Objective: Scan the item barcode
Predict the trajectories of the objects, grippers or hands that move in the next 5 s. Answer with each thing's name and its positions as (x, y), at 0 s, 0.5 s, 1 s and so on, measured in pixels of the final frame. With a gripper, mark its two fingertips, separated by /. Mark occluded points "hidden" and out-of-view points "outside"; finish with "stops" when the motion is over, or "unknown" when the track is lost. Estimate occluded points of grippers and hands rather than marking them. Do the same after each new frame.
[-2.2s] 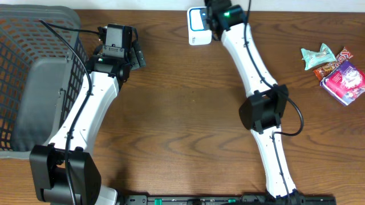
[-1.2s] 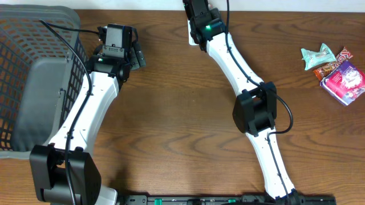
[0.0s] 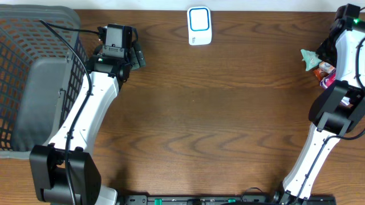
robot's right gripper: (328, 60)/(337, 65) (336, 36)/(362, 54) (299, 36)/(331, 50) (288, 61)/(322, 71) (282, 104)/(316, 111) (279, 116)/(313, 124) (274, 105)/(307, 108) (265, 115)/(297, 114) stops

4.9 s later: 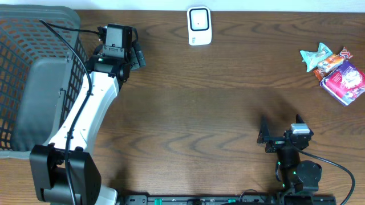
robot's left gripper: (105, 60)/(133, 53) (105, 60)/(133, 53) (103, 62)/(131, 55) (110, 75)/(138, 76) (109, 84)/(139, 90) (107, 99)/(138, 106) (105, 107)/(136, 113) (106, 114)/(136, 120) (103, 115)/(134, 118) stops

